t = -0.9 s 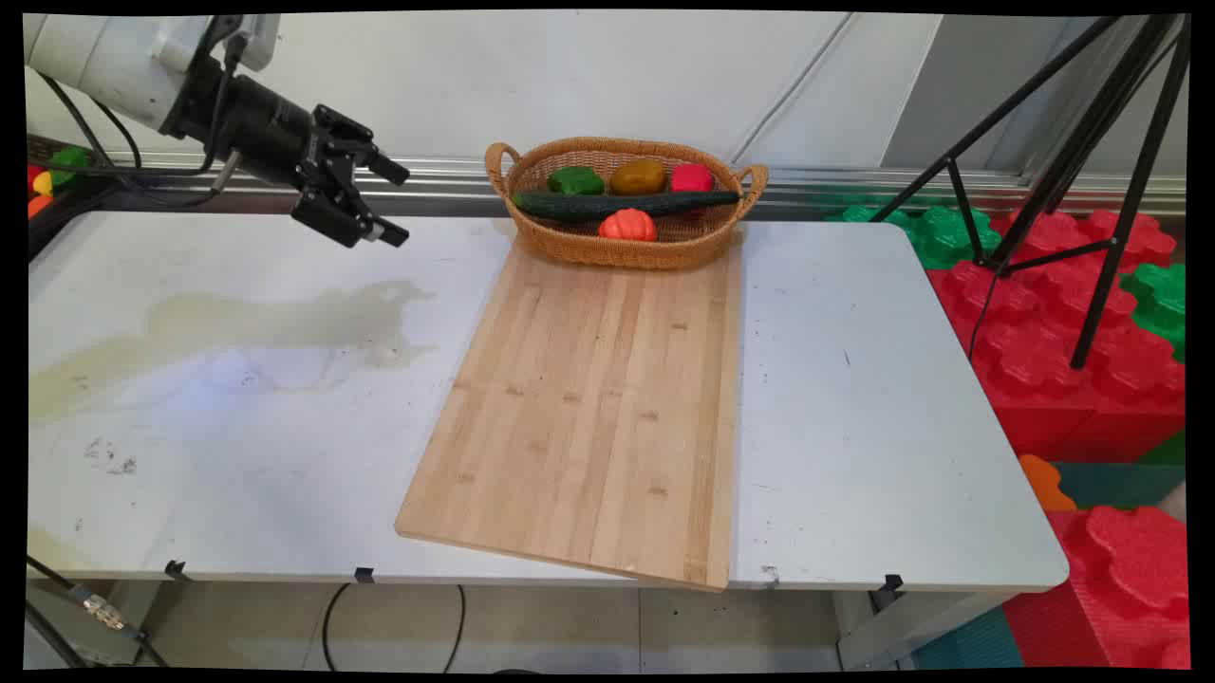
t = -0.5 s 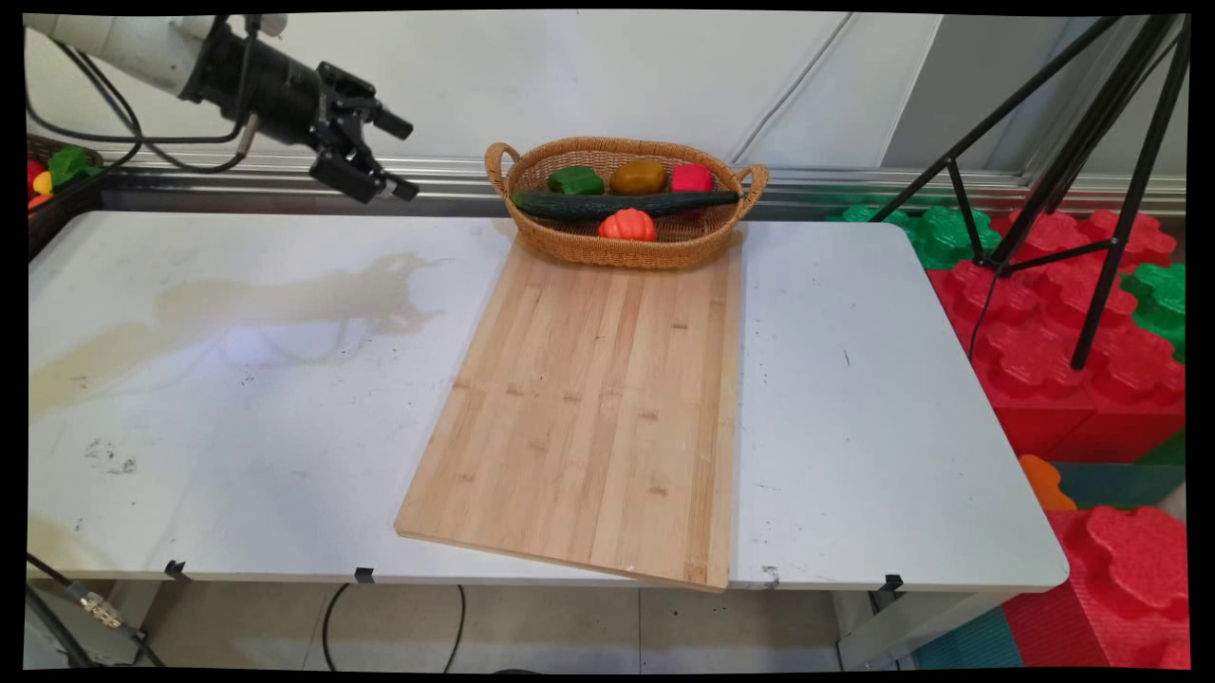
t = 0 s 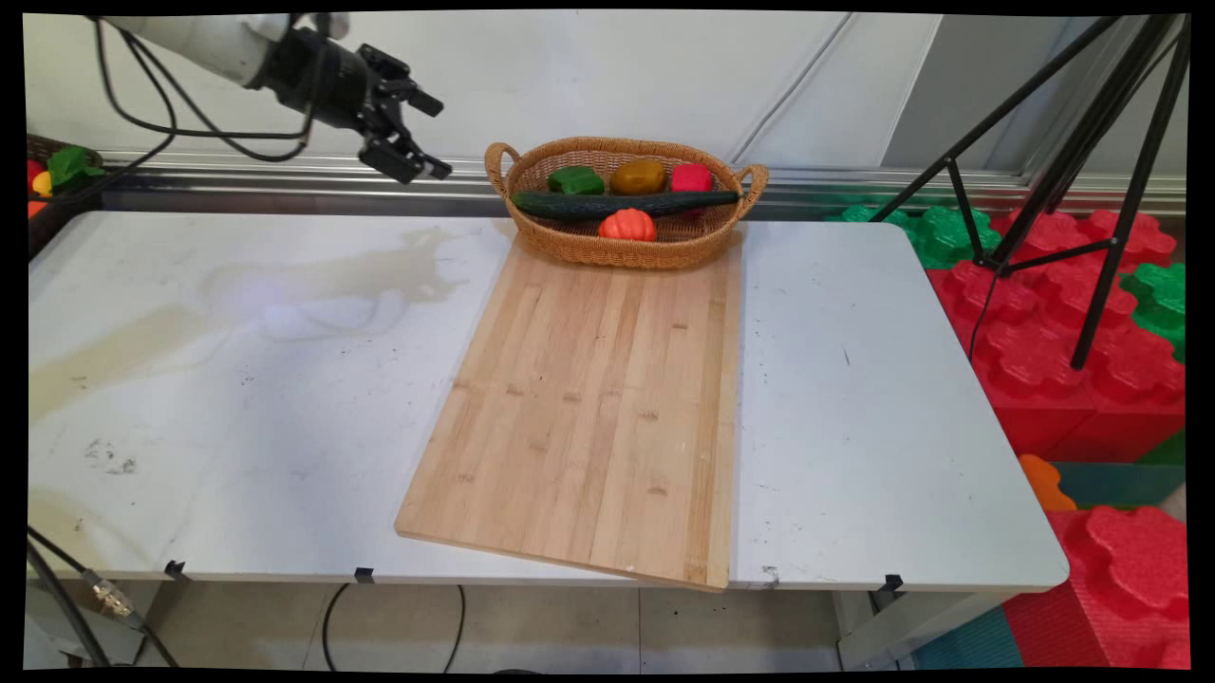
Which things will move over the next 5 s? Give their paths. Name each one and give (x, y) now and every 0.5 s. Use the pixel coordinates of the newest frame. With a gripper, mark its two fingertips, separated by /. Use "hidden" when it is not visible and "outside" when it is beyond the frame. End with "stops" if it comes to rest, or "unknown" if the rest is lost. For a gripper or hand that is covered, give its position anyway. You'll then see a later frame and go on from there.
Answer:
dark green cucumber: (625, 203) (625, 203) (625, 203) (625, 203) (625, 203) (625, 203) (625, 202) (625, 199) (626, 197) (619, 180) (600, 170)
black robot gripper: (448, 173)/(440, 108) (489, 183)/(483, 121) (518, 199)/(521, 138) (541, 210)/(549, 151) (556, 212)/(566, 157) (567, 215)/(575, 160) (574, 215)/(582, 167) (581, 211)/(587, 188) (581, 208)/(587, 185) (576, 191)/(584, 168) (548, 181)/(559, 159)

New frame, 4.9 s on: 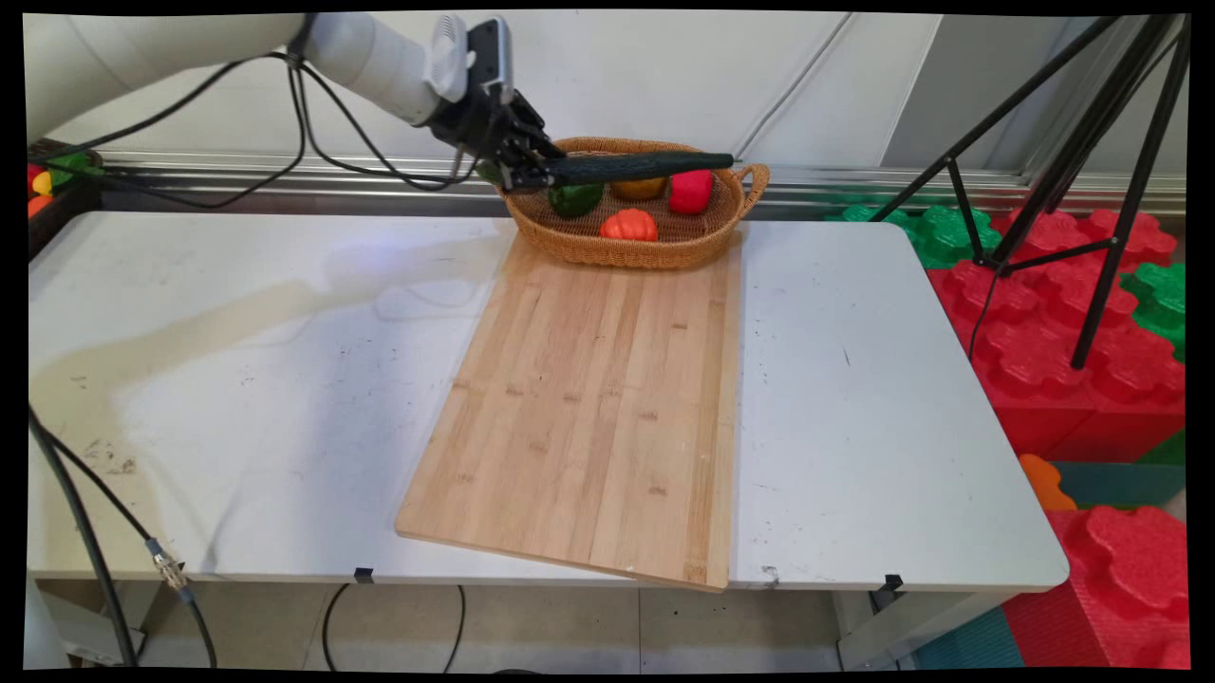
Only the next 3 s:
dark green cucumber: (604, 169) (573, 180) (537, 233) (523, 293) (534, 360) (553, 388) (560, 404)
black robot gripper: (552, 180)/(564, 157) (517, 191)/(529, 168) (478, 241)/(490, 214) (464, 301)/(477, 274) (478, 368)/(490, 341) (500, 396)/(509, 368) (509, 414)/(518, 366)

